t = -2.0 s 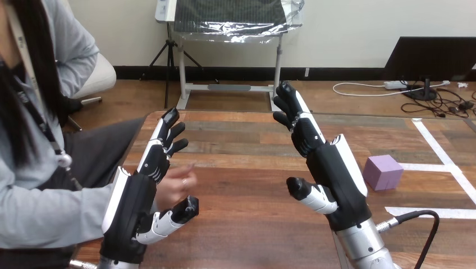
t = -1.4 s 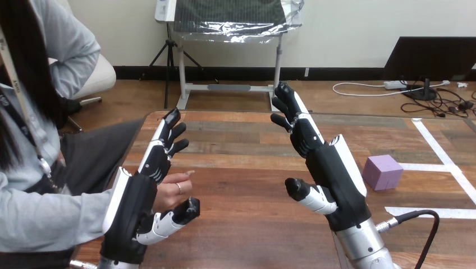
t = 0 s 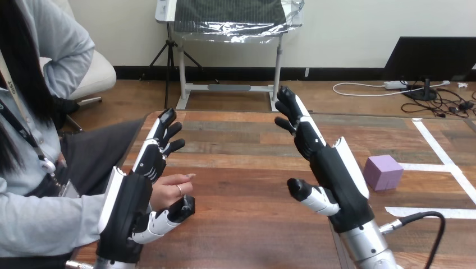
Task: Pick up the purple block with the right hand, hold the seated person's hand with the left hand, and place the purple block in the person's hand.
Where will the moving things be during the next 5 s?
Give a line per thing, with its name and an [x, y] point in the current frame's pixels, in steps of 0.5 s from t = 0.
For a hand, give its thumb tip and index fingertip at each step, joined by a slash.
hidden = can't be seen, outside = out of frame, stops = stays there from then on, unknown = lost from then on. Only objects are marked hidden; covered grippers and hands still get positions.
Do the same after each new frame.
left robot hand: [190, 201]/[172, 110] [187, 199]/[167, 108] [187, 199]/[168, 108] [188, 198]/[170, 108] [185, 196]/[167, 108] stops
right robot hand: [291, 183]/[283, 88] [298, 174]/[295, 84] [310, 146]/[312, 63] [313, 130]/[321, 49] [325, 107]/[339, 35] [334, 104]/[354, 44] [341, 103]/[367, 54] [345, 111]/[376, 71] [351, 117]/[385, 85] [353, 128]/[387, 97] [355, 139]/[390, 112]

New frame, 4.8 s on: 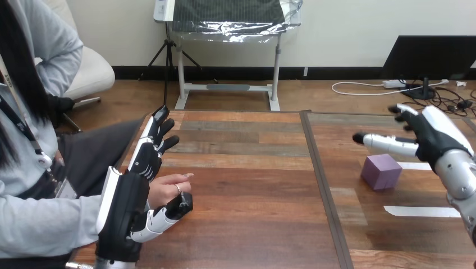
purple block: [382, 172] [382, 172] [382, 172] [382, 172] [382, 172] [382, 172] [382, 172] [382, 172] [381, 174] [378, 179] [375, 182]
left robot hand: [188, 198]/[165, 107] [189, 199]/[165, 108] [188, 201]/[164, 109] [187, 204]/[162, 110] [184, 203]/[158, 109] [186, 204]/[159, 110] stops
right robot hand: [354, 137]/[389, 108] [356, 143]/[391, 117] [350, 150]/[386, 125] [344, 156]/[380, 133] [339, 164]/[374, 139] [338, 168]/[374, 142] [337, 171]/[373, 144] [335, 174]/[372, 145] [339, 181]/[371, 148] [349, 191]/[370, 157] [354, 197]/[368, 162]

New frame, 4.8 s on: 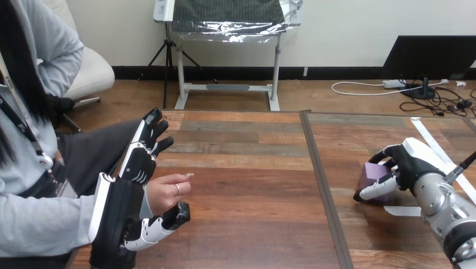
purple block: [376, 182] [373, 183] [371, 184] [369, 185] [359, 179] [349, 173] [340, 166] [330, 158] [320, 150] [310, 141] [303, 138]
left robot hand: [185, 207]/[157, 109] [185, 207]/[157, 109] [185, 208]/[158, 109] [185, 208]/[158, 109] [184, 207]/[158, 110] [183, 206]/[159, 110] [184, 202]/[159, 111] [183, 189]/[149, 115] [188, 185]/[144, 117] [179, 187]/[134, 117] [164, 195]/[122, 118]
right robot hand: [355, 197]/[369, 162] [353, 196]/[367, 163] [351, 195]/[366, 164] [350, 195]/[364, 165] [340, 188]/[355, 159] [330, 181]/[346, 152] [321, 174]/[338, 146] [312, 166]/[330, 138] [301, 158]/[320, 129] [291, 149]/[310, 120] [286, 146]/[305, 116]

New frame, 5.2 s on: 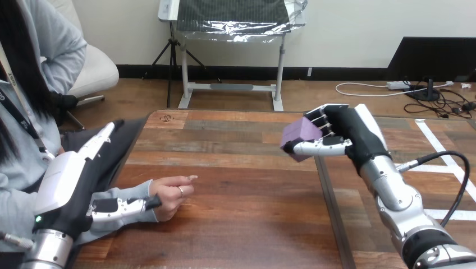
purple block: [300, 139] [299, 144] [299, 147] [298, 143] [295, 138] [294, 137] [294, 141] [292, 144] stops
left robot hand: [160, 201]/[123, 121] [155, 216]/[132, 139] [152, 227]/[140, 155] [152, 230]/[146, 165] [152, 227]/[151, 168] [149, 222]/[154, 170] [141, 218]/[150, 176] [135, 219]/[143, 182] stops
right robot hand: [284, 147]/[303, 117] [284, 151]/[302, 121] [284, 154]/[302, 123] [284, 151]/[301, 121] [281, 147]/[298, 116] [280, 146]/[297, 114] [281, 150]/[297, 117] [280, 153]/[296, 119] stops
human hand with ring: [197, 177]/[192, 190] [203, 183]/[196, 194] [206, 187]/[198, 197] [206, 189]/[196, 199] [207, 192]/[197, 201] [209, 195]/[199, 202] [210, 195]/[201, 203] [211, 196]/[202, 204] [210, 195]/[202, 203] stops

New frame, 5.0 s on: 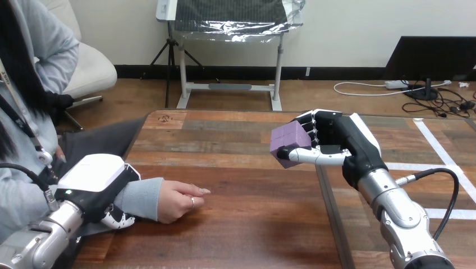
purple block: [290, 144] [286, 147] [276, 153] [265, 159] [255, 167] [248, 176] [240, 187] [235, 197] stops
left robot hand: [138, 221]/[142, 184] [140, 221]/[144, 184] [146, 223]/[150, 184] [154, 225]/[158, 181] [163, 224]/[168, 174] [171, 219]/[176, 167] [176, 214]/[181, 163] [175, 217]/[182, 167] stops
right robot hand: [278, 153]/[294, 120] [274, 156]/[287, 123] [263, 163]/[277, 130] [253, 171]/[265, 136] [243, 178]/[255, 144] [235, 188]/[247, 153] [230, 202]/[240, 165] [226, 210]/[233, 173] stops
human hand with ring: [210, 192]/[203, 201] [210, 189]/[205, 200] [216, 183]/[223, 212] [221, 174]/[240, 223] [228, 163]/[252, 227] [237, 153]/[260, 229] [246, 153]/[263, 233] [248, 174]/[260, 238] [246, 180]/[260, 239] [246, 178]/[261, 241] [247, 176]/[261, 244]

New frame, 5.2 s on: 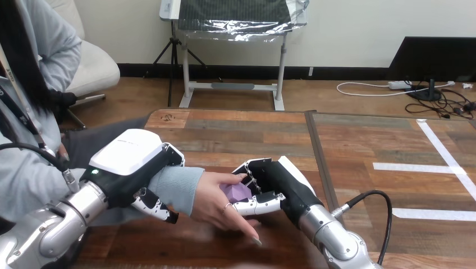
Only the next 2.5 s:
purple block: [235, 196] [234, 194] [234, 191] [235, 187] [234, 183] [234, 179]
left robot hand: [177, 218]/[184, 167] [178, 217]/[186, 165] [183, 214]/[190, 161] [188, 214]/[199, 156] [190, 213]/[204, 140] [196, 211]/[207, 131]
right robot hand: [225, 210]/[232, 172] [225, 208]/[232, 171] [227, 206]/[230, 167] [228, 204]/[227, 162] [228, 199]/[230, 156] [231, 187]/[242, 147]
human hand with ring: [247, 175]/[261, 244] [246, 174]/[260, 241] [247, 169]/[261, 237] [245, 163]/[260, 232] [245, 160]/[261, 226] [243, 155]/[257, 218]

